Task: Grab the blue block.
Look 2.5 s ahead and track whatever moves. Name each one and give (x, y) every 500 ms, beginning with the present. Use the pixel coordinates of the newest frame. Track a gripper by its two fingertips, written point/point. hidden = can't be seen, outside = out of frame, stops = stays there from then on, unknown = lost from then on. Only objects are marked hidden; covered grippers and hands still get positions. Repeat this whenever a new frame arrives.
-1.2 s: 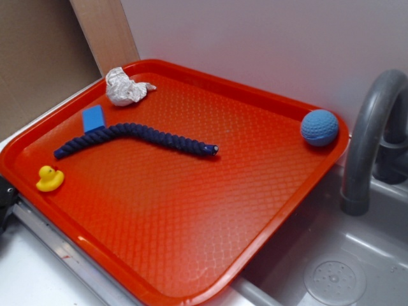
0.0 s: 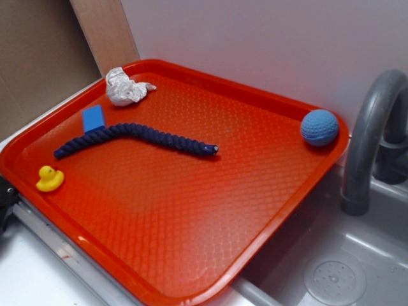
blue block: (94, 120) (94, 120) (94, 120) (94, 120) (95, 120) (60, 91)
robot's right gripper: outside (21, 47)/(64, 31) (56, 103)/(97, 95) (63, 128)/(102, 121) (66, 124)/(95, 122) (32, 67)/(60, 70)

